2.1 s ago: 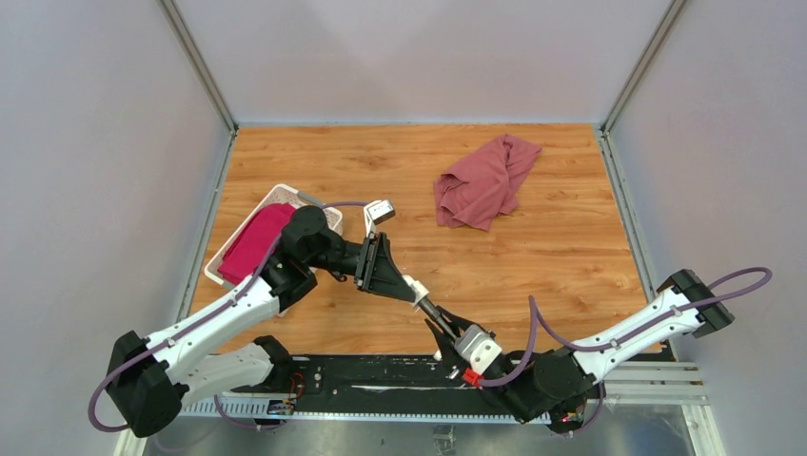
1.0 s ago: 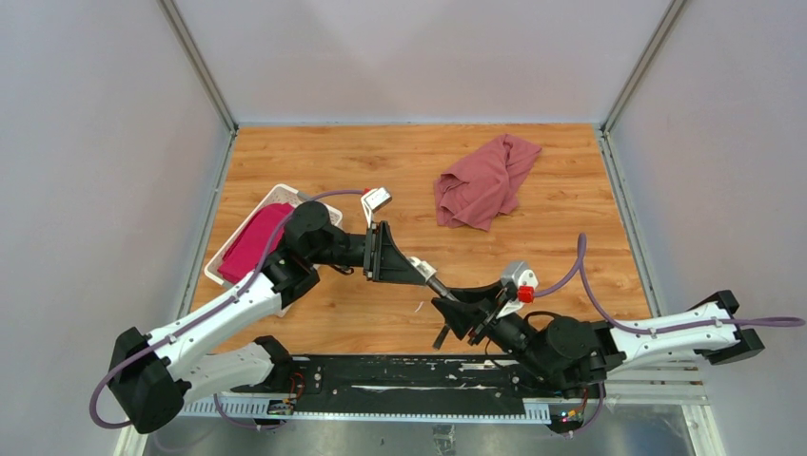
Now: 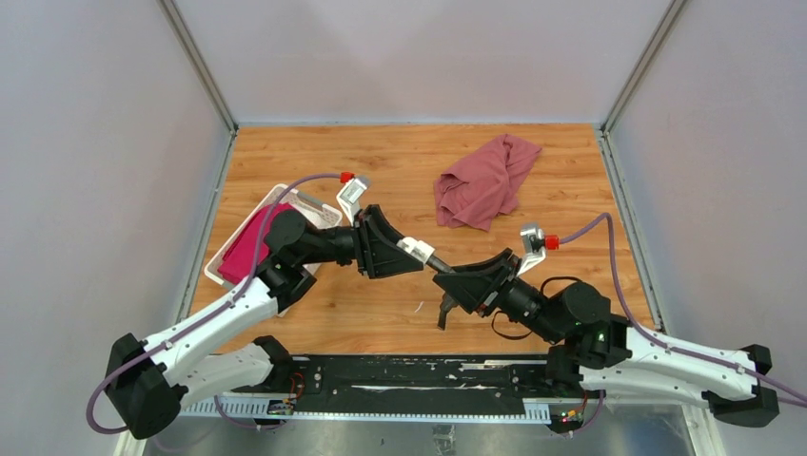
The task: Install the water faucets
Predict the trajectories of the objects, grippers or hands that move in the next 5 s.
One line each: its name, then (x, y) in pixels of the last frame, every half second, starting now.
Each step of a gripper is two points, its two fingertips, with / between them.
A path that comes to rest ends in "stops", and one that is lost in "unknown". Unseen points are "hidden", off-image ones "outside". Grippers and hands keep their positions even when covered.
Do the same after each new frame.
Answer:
dark metal faucet: (449, 282) (441, 273) (436, 273) stops
white plastic pipe elbow: (415, 249) (400, 248) (391, 255) stops
robot's left gripper: (426, 257)/(425, 265) (418, 250)/(416, 266) (414, 251)/(414, 271) (415, 257)/(416, 277) (416, 260)/(417, 277) (414, 259)/(413, 276) (417, 258)/(414, 290) (398, 241)/(404, 282) (397, 245)/(405, 279) (399, 244)/(403, 272) (400, 253)/(401, 264)
robot's right gripper: (432, 277)/(435, 271) (423, 269)/(423, 266) (415, 268)/(412, 269) (416, 271)/(412, 275) (415, 275)/(412, 288) (415, 280)/(414, 284) stops

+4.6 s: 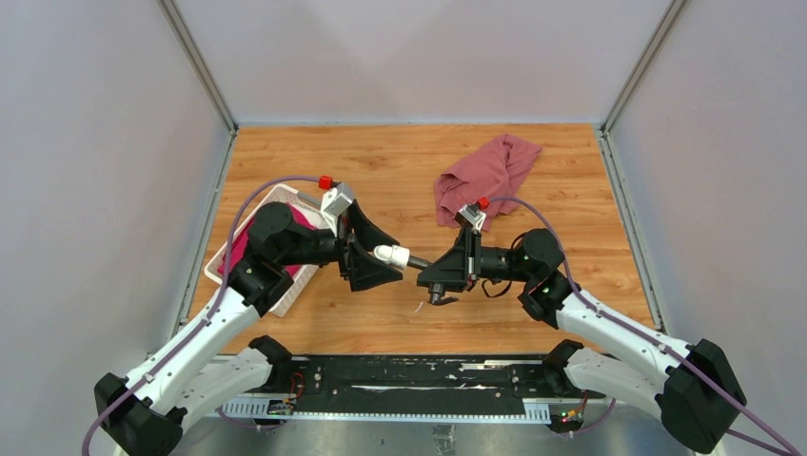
dark metal faucet: (434, 275) (434, 275) (431, 275) (431, 272) (430, 268) (435, 255) (439, 245) (439, 242) (438, 241) (432, 239) (414, 251)
white plastic pipe elbow: (392, 256) (392, 256) (386, 261) (387, 257) (388, 252) (392, 242) (396, 235) (396, 234) (395, 234) (387, 236) (369, 248)
robot's left gripper: (399, 245)/(403, 272) (400, 253)/(401, 265) (395, 255)/(396, 271) (399, 257)/(400, 271) (396, 249)/(397, 259) (402, 240)/(402, 241) (404, 238)/(404, 231) (405, 237)/(405, 229) (405, 238)/(405, 230) (399, 235)/(399, 231) (378, 246)/(378, 260)
robot's right gripper: (418, 276)/(417, 280) (418, 277)/(417, 280) (416, 274)/(414, 281) (424, 267)/(415, 288) (443, 276)/(436, 291) (467, 289)/(475, 281) (486, 278)/(507, 252) (457, 261)/(476, 230) (430, 257)/(440, 238) (425, 247)/(431, 238) (409, 255)/(411, 254)

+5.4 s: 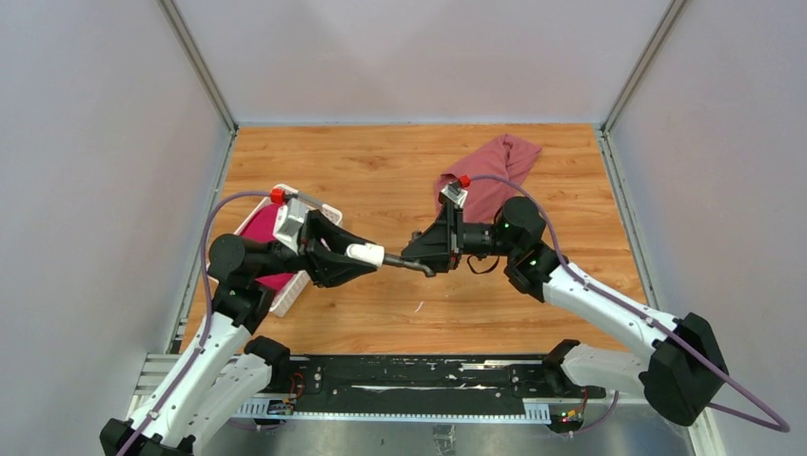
dark metal faucet: (410, 260) (420, 255) (435, 242) (436, 241) (436, 242) (433, 238) (426, 245) (421, 254) (429, 256) (431, 241) (432, 236)
white plastic pipe elbow: (366, 253) (377, 243) (395, 221) (397, 220) (397, 220) (392, 220) (383, 226) (386, 228) (397, 229) (397, 218) (396, 220)
robot's left gripper: (377, 246)/(377, 262) (386, 239)/(386, 250) (404, 223)/(405, 217) (406, 224)/(406, 215) (406, 225)/(406, 216) (401, 222)/(401, 218) (391, 229)/(390, 237) (393, 233)/(393, 239) (404, 238)/(404, 237) (407, 220)/(404, 211) (405, 223)/(406, 211)
robot's right gripper: (402, 254)/(401, 263) (439, 256)/(442, 271) (490, 269)/(510, 242) (463, 249)/(485, 219) (430, 250)/(445, 224) (427, 239)/(431, 232) (418, 247)/(419, 247) (408, 252)/(406, 266) (438, 240)/(437, 263) (482, 247)/(501, 244) (498, 253)/(522, 233)

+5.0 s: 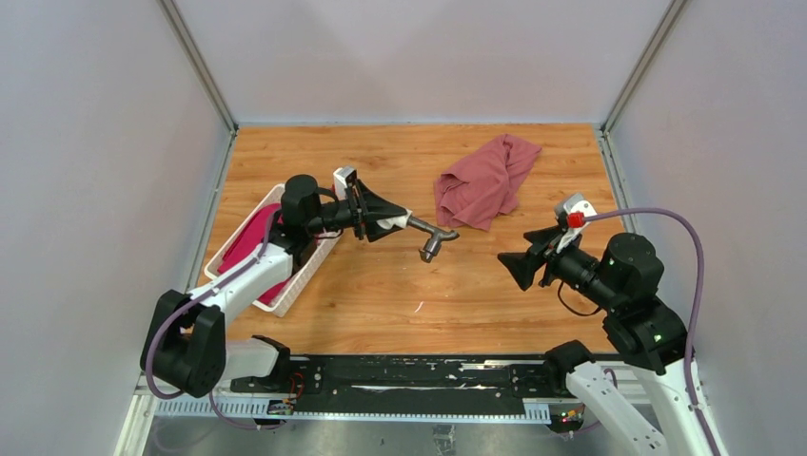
dark metal faucet: (432, 236) (431, 242) (431, 242) (430, 243) (427, 245) (427, 248) (426, 251) (429, 248) stops
robot's left gripper: (405, 222)/(406, 210) (403, 229)/(405, 216) (403, 229)/(405, 217) (403, 231)/(405, 219) (402, 231)/(404, 221) (399, 235)/(400, 232) (395, 236)/(396, 238) (399, 235)/(401, 230) stops
robot's right gripper: (498, 254)/(522, 234) (467, 277)/(488, 234) (444, 266)/(455, 232) (435, 248)/(441, 231) (434, 250)/(438, 244) (430, 262)/(434, 256) (427, 262)/(431, 263) (449, 266)/(466, 257) (448, 292)/(470, 250) (433, 260)/(444, 231) (438, 244)/(441, 239)

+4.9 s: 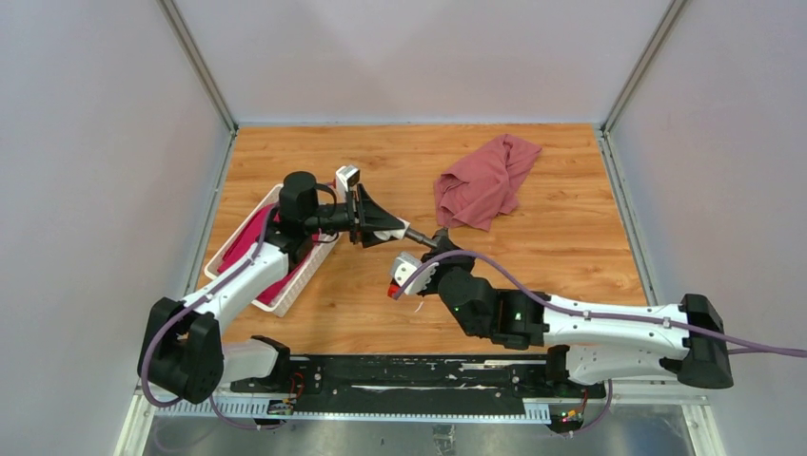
dark metal faucet: (430, 241) (425, 254) (409, 261) (414, 258) (420, 254) (424, 251) (425, 247) stops
robot's right gripper: (439, 242)/(441, 237) (431, 258)/(436, 251) (415, 272)/(415, 272) (434, 269)/(447, 260) (456, 285)/(475, 248) (437, 274)/(447, 240) (433, 248)/(436, 242) (426, 260)/(430, 255) (433, 248)/(441, 257) (469, 262)/(492, 239) (435, 286)/(454, 246)

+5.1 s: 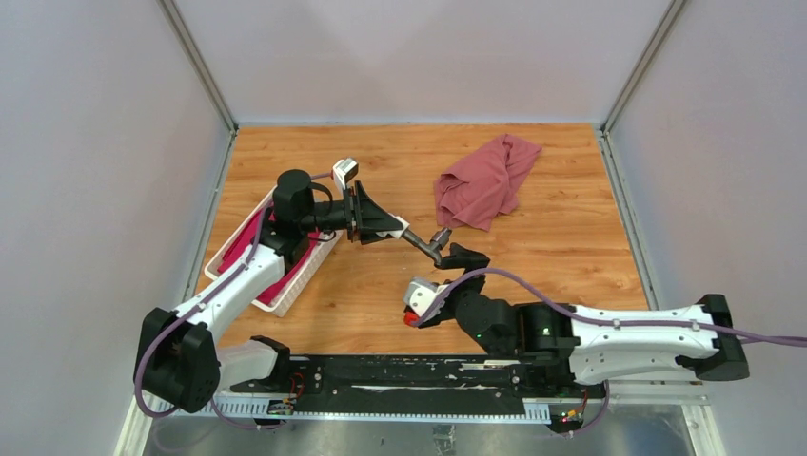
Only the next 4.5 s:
robot's right gripper: (434, 281)/(451, 244) (440, 246)/(444, 240) (431, 259)/(436, 252) (417, 254)/(417, 257) (440, 233)/(448, 232) (449, 282)/(473, 243) (430, 267)/(442, 237) (432, 249)/(434, 246) (427, 250)/(428, 249) (432, 240)/(432, 252)

